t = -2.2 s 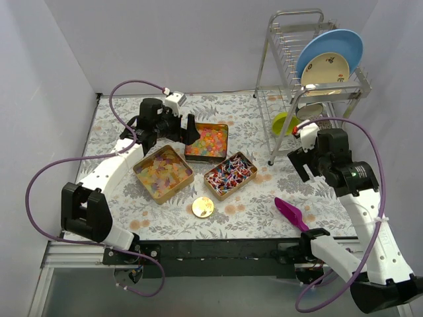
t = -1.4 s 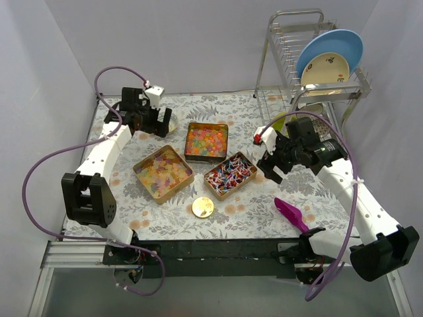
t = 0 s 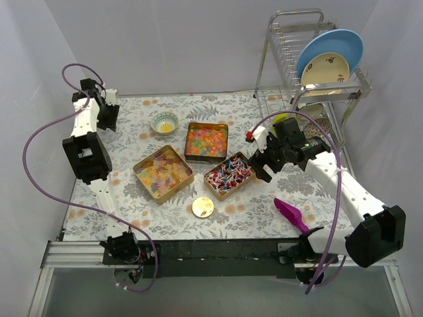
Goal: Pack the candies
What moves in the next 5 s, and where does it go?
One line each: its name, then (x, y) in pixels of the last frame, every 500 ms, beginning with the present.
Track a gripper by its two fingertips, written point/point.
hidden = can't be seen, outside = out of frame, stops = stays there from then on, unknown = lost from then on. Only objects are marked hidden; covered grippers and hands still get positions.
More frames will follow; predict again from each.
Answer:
magenta plastic scoop: (291, 213) (291, 213) (291, 213) (291, 213) (291, 213) (291, 213) (291, 213) (289, 211) (274, 193) (260, 175) (246, 169)
clear glass jar: hidden hidden hidden (182, 152) (173, 207) (175, 210) stops
robot's left gripper: (106, 129)/(114, 131) (108, 132)/(112, 133) (114, 133)/(115, 133) (180, 161)/(181, 162) (177, 217)/(177, 219) (180, 220)/(180, 221) (179, 221)/(179, 223) (177, 215)/(179, 227) (189, 184)/(196, 195) (200, 170)/(209, 180) (207, 158)/(214, 163)
robot's right gripper: (257, 176)/(269, 158) (258, 174)/(270, 156) (259, 171)/(272, 153) (273, 161)/(291, 148) (278, 159)/(298, 146) (276, 173)/(292, 157) (287, 208)/(296, 188) (289, 216)/(296, 197) (294, 208)/(295, 206) (264, 165)/(264, 165) (236, 161)/(236, 161)

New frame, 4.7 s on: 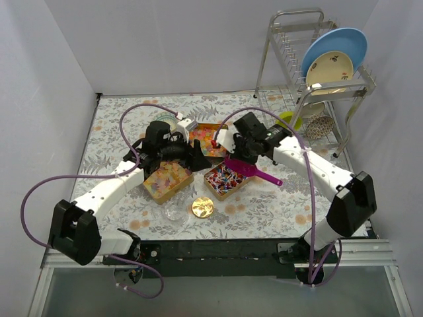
magenta plastic scoop: (251, 170) (241, 168) (233, 174) (229, 176) (229, 174) (229, 173) (225, 171) (222, 169) (219, 168) (219, 166) (228, 156)
robot's left gripper: (203, 159)/(212, 164) (209, 158)/(215, 161) (207, 158)/(212, 159) (204, 159)/(209, 160) (203, 160)/(207, 161) (205, 161)/(206, 162) (199, 164)/(200, 164) (196, 165)/(197, 164) (194, 164)/(194, 163) (194, 163)/(194, 163) (184, 159)/(188, 154)
robot's right gripper: (243, 159)/(243, 159) (233, 156)/(233, 156) (226, 162)/(226, 162) (220, 166)/(220, 166) (221, 162)/(221, 162) (217, 160)/(217, 160) (218, 161)/(221, 147) (232, 175)/(234, 160) (231, 174)/(231, 164) (229, 173)/(229, 164) (230, 159)/(229, 152)

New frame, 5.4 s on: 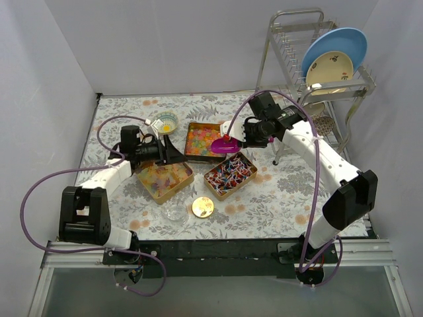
magenta plastic scoop: (239, 144) (259, 154) (262, 158) (264, 160) (265, 163) (264, 164) (263, 164) (258, 160) (255, 159) (251, 163) (248, 167)
square tin of bright candies: (206, 142) (206, 142) (208, 133) (210, 128) stops
robot's left gripper: (182, 160)/(188, 159) (200, 160)/(207, 163) (203, 152)/(209, 154) (209, 159)/(215, 163) (212, 167)/(216, 171) (209, 167)/(210, 169) (212, 162)/(213, 163) (203, 146)/(206, 152) (184, 167)/(185, 167) (189, 177)/(190, 178) (197, 178)/(198, 179)
robot's right gripper: (251, 145)/(250, 139) (271, 157)/(272, 151) (274, 161)/(275, 155) (276, 165)/(277, 158) (277, 167)/(279, 161) (276, 167)/(278, 161) (275, 166)/(276, 160) (270, 157)/(269, 150) stops

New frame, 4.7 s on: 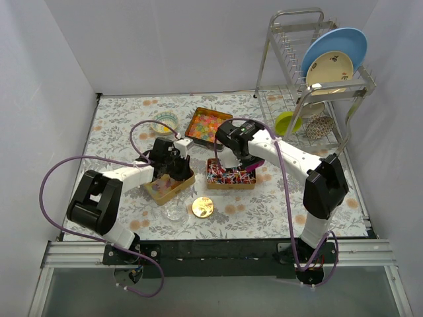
magenta plastic scoop: (249, 165) (248, 167) (244, 169) (238, 171) (233, 169) (238, 173) (238, 175) (240, 173) (238, 173) (222, 175) (204, 187)
gold tin of pale gummies: (165, 175) (173, 179) (176, 181) stops
robot's left gripper: (192, 176)/(193, 177) (201, 181)/(202, 181) (205, 185)/(206, 185) (207, 185)/(207, 186) (206, 186)/(207, 186) (200, 186)/(203, 188) (197, 179)/(201, 183) (194, 156)/(200, 160) (181, 135)/(188, 140) (155, 141)/(166, 143) (148, 146)/(160, 147)
robot's right gripper: (269, 155)/(266, 150) (269, 156)/(266, 151) (262, 158)/(260, 153) (257, 164)/(255, 159) (246, 169)/(244, 164) (246, 175)/(245, 169) (247, 177)/(246, 172) (249, 175)/(249, 170) (251, 171)/(250, 165) (237, 172)/(236, 166) (222, 179)/(219, 173)

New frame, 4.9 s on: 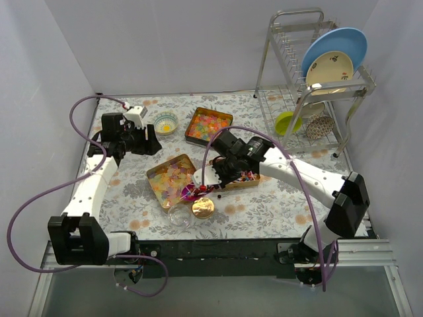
magenta plastic scoop: (205, 186) (202, 194) (197, 198) (196, 198) (196, 199) (196, 193) (193, 182) (187, 165) (185, 159) (186, 164) (187, 167)
robot's left gripper: (149, 144)/(161, 146) (146, 146)/(158, 148) (146, 149)/(158, 150) (144, 147)/(157, 149) (144, 150)/(157, 152) (142, 153)/(155, 153) (161, 156)/(162, 157) (170, 162)/(171, 162) (153, 147)/(154, 146) (143, 174)/(144, 173) (155, 187)/(155, 185)
robot's right gripper: (224, 179)/(221, 174) (218, 186)/(214, 181) (215, 184)/(211, 179) (217, 183)/(213, 178) (217, 183)/(212, 178) (215, 181)/(211, 177) (220, 166)/(217, 160) (197, 157)/(195, 151) (198, 152)/(196, 146) (201, 149)/(198, 144) (205, 149)/(201, 145)

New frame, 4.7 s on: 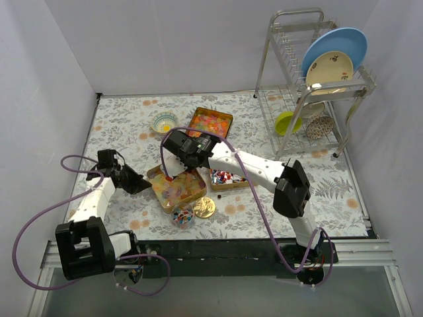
magenta plastic scoop: (186, 166) (187, 168) (189, 169) (195, 166) (200, 164) (200, 164) (196, 166) (192, 169) (194, 170) (195, 171) (192, 172)
gold tin of pale gummies: (176, 183) (180, 182) (183, 182) (184, 181) (186, 180) (186, 180) (185, 182) (182, 186) stops
robot's left gripper: (150, 185)/(151, 184) (158, 186)/(158, 185) (159, 185)/(160, 184) (158, 179)/(159, 178) (158, 179)/(159, 177) (159, 178)/(159, 177) (159, 177)/(160, 175) (160, 175)/(160, 173) (142, 159)/(143, 158) (148, 200)/(149, 199) (162, 202)/(163, 200)
robot's right gripper: (203, 147)/(199, 143) (203, 153)/(198, 149) (198, 159)/(192, 156) (210, 147)/(206, 144) (211, 156)/(206, 153) (209, 158)/(205, 153) (208, 162)/(204, 157) (202, 165)/(199, 160) (206, 167)/(203, 162) (205, 167)/(202, 162) (200, 170)/(197, 165)

